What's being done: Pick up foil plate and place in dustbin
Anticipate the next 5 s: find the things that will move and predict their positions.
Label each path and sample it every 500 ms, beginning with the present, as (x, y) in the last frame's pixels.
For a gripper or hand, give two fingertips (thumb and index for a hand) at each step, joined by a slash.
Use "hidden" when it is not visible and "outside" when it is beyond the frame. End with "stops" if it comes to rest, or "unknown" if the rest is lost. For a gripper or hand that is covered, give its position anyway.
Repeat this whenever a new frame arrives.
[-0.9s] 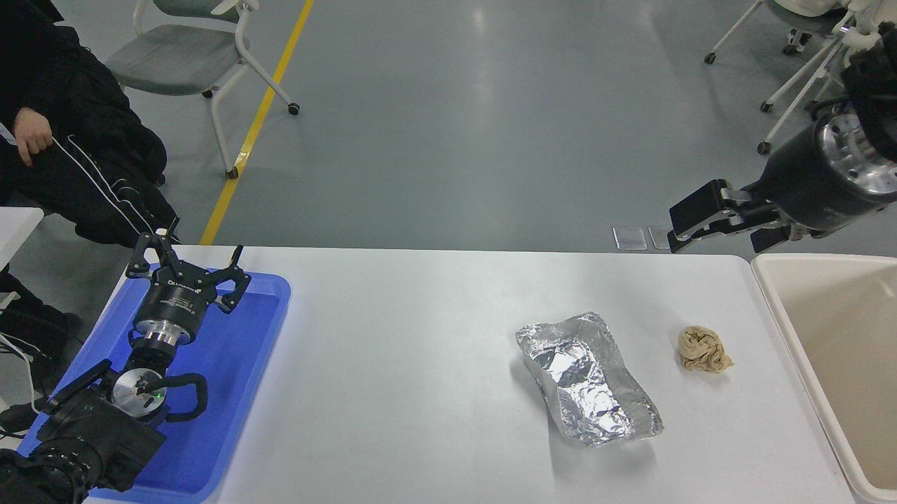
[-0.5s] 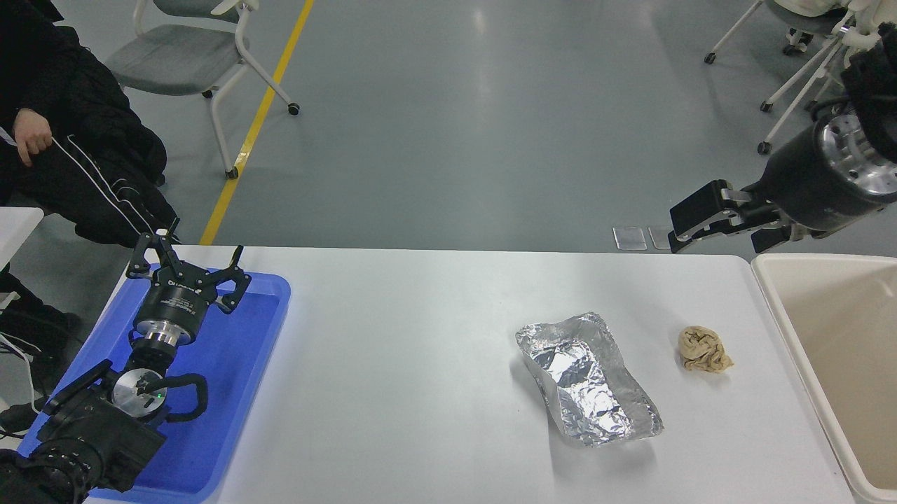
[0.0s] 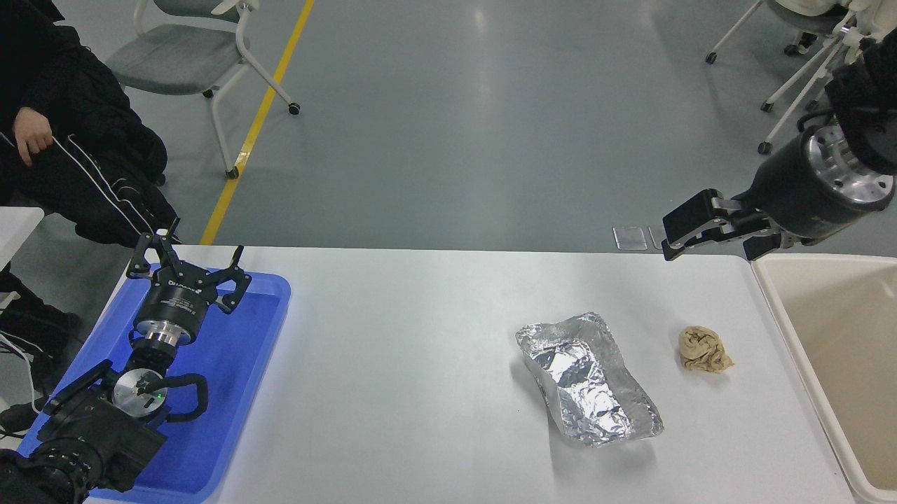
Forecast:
crumpled foil plate: (587, 379) (587, 379) (587, 379) (587, 379) (587, 379) (589, 378) (595, 368) (616, 341) (658, 277) (703, 208) (742, 200)
human hand: (20, 143)/(29, 164) (18, 141)/(27, 163) (17, 137)/(25, 157) (17, 134)/(25, 154) (17, 139)/(25, 158) (17, 143)/(26, 162) (18, 148)/(27, 166) (10, 156)/(22, 173) (3, 160)/(15, 177) (7, 151)/(14, 164) (10, 141)/(19, 156)
robot's right gripper: (672, 248)/(748, 249) (667, 253)/(741, 256) (657, 296)/(723, 300) (617, 338)/(674, 337) (604, 374)/(656, 367) (624, 386)/(624, 386) (626, 376)/(626, 376) (650, 351)/(650, 351) (700, 287)/(700, 287) (754, 211)/(754, 211) (794, 222)/(794, 222)

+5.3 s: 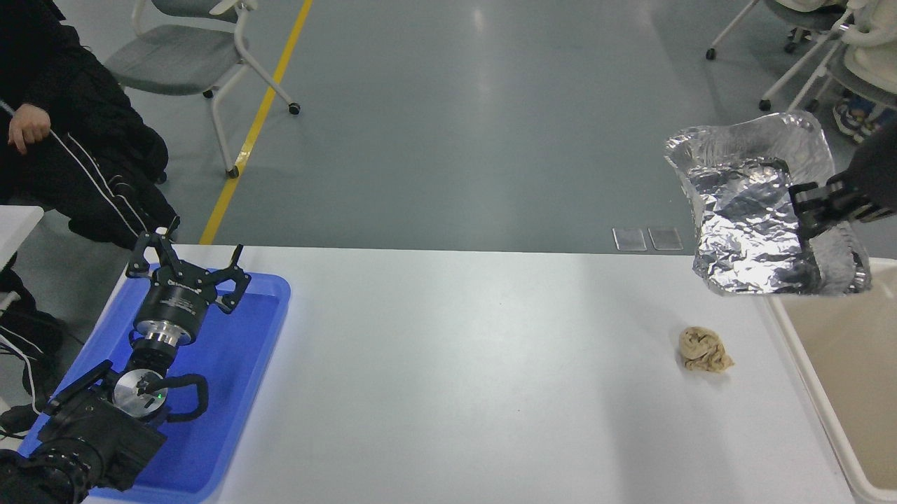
crumpled foil plate: (765, 207) (825, 231) (864, 296) (880, 347) (846, 433) hidden hidden hidden hidden hidden hidden
human hand: (11, 134)/(22, 153) (3, 127)/(10, 142) (1, 129)/(6, 143) (3, 140)/(13, 158) stops
robot's right gripper: (816, 225)/(816, 225) (875, 260)/(875, 260) outside outside outside (887, 336)/outside (788, 262)/(853, 283) (708, 246)/(778, 248) (704, 203)/(786, 191) (722, 235)/(805, 220) (750, 264)/(838, 245)

